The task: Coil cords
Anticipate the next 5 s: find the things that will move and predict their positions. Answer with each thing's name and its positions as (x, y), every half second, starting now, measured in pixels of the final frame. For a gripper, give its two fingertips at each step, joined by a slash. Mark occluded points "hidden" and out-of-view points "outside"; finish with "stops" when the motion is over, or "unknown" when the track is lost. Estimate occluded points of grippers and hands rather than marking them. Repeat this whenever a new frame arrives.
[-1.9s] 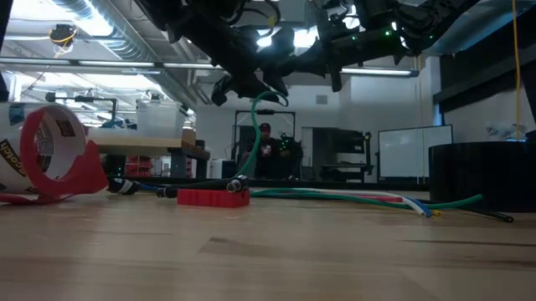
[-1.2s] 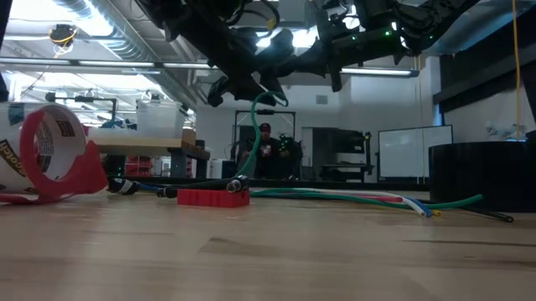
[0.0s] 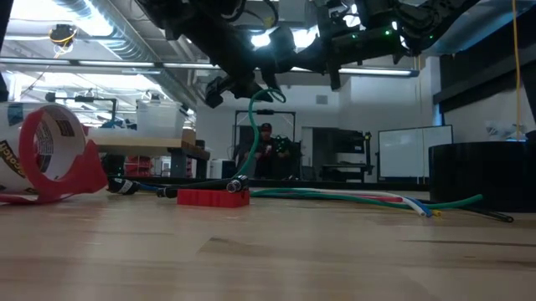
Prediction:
green cord: (252, 150) (252, 150) (251, 148) (249, 148) (246, 148) (244, 149) (241, 147) (249, 142) (250, 134) (251, 137) (237, 138)
black round spool with white labels: (271, 60) (271, 59) (273, 48) (273, 50) (273, 55) (275, 56) (275, 57) (275, 58) (275, 59) (279, 77) (280, 80)
robot's left gripper: (273, 99)/(281, 94) (274, 100)/(282, 95) (277, 101)/(285, 95) (279, 99)/(286, 93) (277, 100)/(285, 95) (276, 108)/(280, 106) (284, 101)/(284, 101) (303, 73)/(303, 73) (316, 50)/(316, 49) (308, 56)/(308, 56) (292, 51)/(292, 51)
robot's right gripper: (289, 62)/(289, 62) (288, 60)/(288, 60) (287, 50)/(287, 50) (288, 53)/(288, 53) (288, 59)/(288, 59) (288, 59)/(288, 59) (289, 59)/(289, 60) (289, 62)/(289, 62) (285, 65)/(285, 65) (290, 81)/(290, 81) (292, 85)/(292, 85)

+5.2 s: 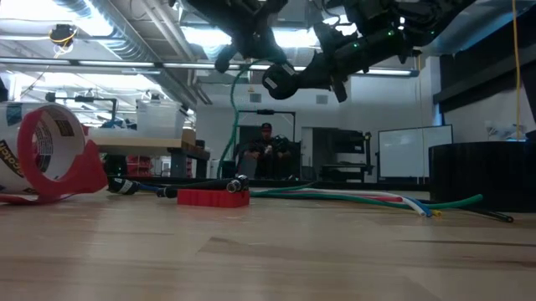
green cord: (232, 139) (219, 138) (204, 140) (195, 140) (202, 139) (202, 137) (201, 135) (201, 136) (201, 136) (205, 133) (229, 133)
black round spool with white labels: (281, 81) (280, 80) (278, 75) (275, 67) (275, 64) (275, 60) (275, 57) stops
robot's left gripper: (285, 61)/(285, 61) (270, 63)/(271, 63) (257, 75)/(258, 74) (251, 82)/(252, 82) (247, 87)/(253, 83) (229, 96)/(235, 94) (229, 93)/(235, 92) (226, 96)/(232, 95) (233, 105)/(237, 106) (249, 95)/(250, 95) (291, 88)/(291, 88)
robot's right gripper: (292, 85)/(292, 85) (291, 85)/(291, 85) (290, 81)/(290, 81) (287, 73)/(287, 73) (287, 70)/(287, 70) (287, 69)/(287, 69) (285, 63)/(285, 63) (285, 63)/(285, 63) (285, 64)/(285, 64) (285, 60)/(285, 60) (285, 58)/(285, 58)

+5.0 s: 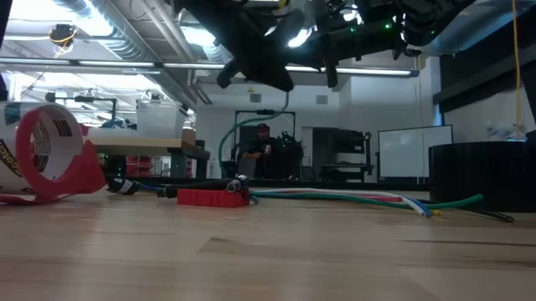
green cord: (229, 133) (248, 131) (270, 131) (282, 132) (281, 130) (266, 126) (249, 124) (238, 122) stops
black round spool with white labels: (275, 54) (276, 56) (277, 65) (279, 75) (280, 82) (280, 81) (279, 78) (278, 75) (276, 72) (276, 68) (280, 63)
robot's left gripper: (291, 88)/(291, 88) (301, 76)/(301, 76) (307, 68)/(307, 68) (307, 66)/(307, 66) (306, 58)/(306, 58) (285, 57)/(285, 57) (273, 62)/(274, 62) (261, 63)/(263, 62) (245, 80)/(247, 79) (226, 94)/(229, 93) (189, 122)/(194, 122)
robot's right gripper: (285, 58)/(285, 58) (285, 61)/(285, 61) (286, 68)/(286, 68) (289, 79)/(289, 79) (293, 88)/(293, 88) (293, 88)/(293, 88) (292, 86)/(292, 86) (290, 81)/(290, 81) (289, 78)/(289, 78) (287, 74)/(287, 74) (288, 71)/(288, 71)

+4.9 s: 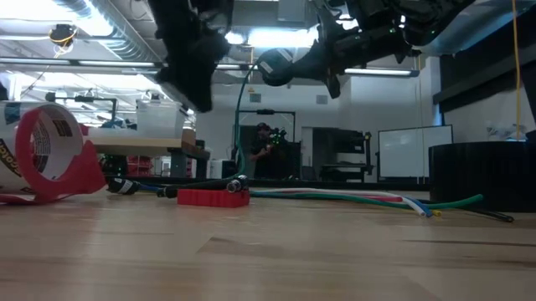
green cord: (237, 122) (255, 118) (265, 120) (264, 120) (262, 118) (261, 116) (267, 117) (274, 119) (280, 119) (289, 112) (292, 107)
black round spool with white labels: (276, 68) (298, 46) (308, 45) (306, 42) (302, 37) (297, 34) (283, 40) (263, 59) (259, 49) (261, 54) (261, 56)
robot's left gripper: (205, 112)/(209, 110) (178, 157)/(182, 157) (242, 149)/(244, 147) (257, 132)/(259, 129) (263, 120)/(266, 117) (265, 117)/(266, 116) (270, 107)/(270, 107) (276, 98)/(276, 98) (279, 105)/(279, 105) (296, 75)/(296, 75) (300, 66)/(300, 66)
robot's right gripper: (288, 74)/(288, 74) (307, 54)/(307, 54) (323, 57)/(323, 58) (314, 49)/(314, 49) (314, 48)/(314, 48) (309, 41)/(309, 41) (293, 50)/(293, 50) (276, 66)/(276, 66) (273, 56)/(273, 56) (273, 65)/(273, 65) (273, 70)/(273, 70)

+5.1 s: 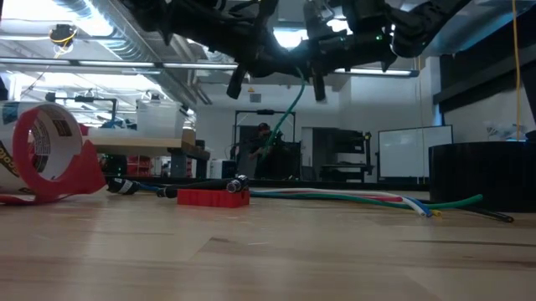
green cord: (292, 106) (291, 107) (280, 112) (281, 121) (286, 130) (308, 120) (301, 110) (292, 103) (280, 96) (279, 95) (269, 95)
black round spool with white labels: (261, 57) (261, 55) (263, 65) (263, 67) (264, 68) (265, 74) stops
robot's left gripper: (300, 66)/(300, 66) (298, 73)/(298, 73) (290, 73)/(290, 73) (268, 104)/(268, 104) (290, 125)/(290, 125) (317, 95)/(317, 95) (311, 93)/(311, 93) (301, 78)/(301, 78) (297, 64)/(297, 64) (295, 62)/(295, 62) (301, 54)/(301, 54)
robot's right gripper: (271, 68)/(271, 68) (271, 66)/(271, 66) (274, 74)/(274, 74) (276, 71)/(276, 71) (277, 69)/(277, 69) (278, 78)/(278, 78) stops

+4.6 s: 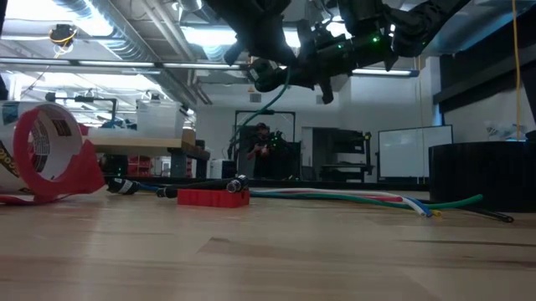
green cord: (279, 95) (267, 95) (249, 91) (229, 83) (237, 81) (243, 78) (250, 79) (258, 84) (265, 84) stops
black round spool with white labels: (265, 74) (265, 76) (265, 75) (263, 70) (259, 65) (259, 66) (259, 70) (260, 78) stops
robot's left gripper: (294, 63)/(294, 63) (299, 55)/(299, 55) (250, 83)/(250, 83) (230, 87)/(230, 87) (231, 88)/(231, 88) (248, 52)/(248, 52) (255, 53)/(255, 53) (267, 53)/(267, 53) (275, 43)/(275, 43) (291, 49)/(291, 49) (280, 57)/(280, 57)
robot's right gripper: (276, 80)/(276, 80) (276, 81)/(276, 81) (277, 83)/(277, 83) (274, 78)/(274, 78) (272, 74)/(272, 74) (272, 76)/(272, 76) (269, 65)/(269, 65) (269, 79)/(269, 79) (274, 90)/(274, 90) (273, 86)/(273, 86) (272, 85)/(272, 85)

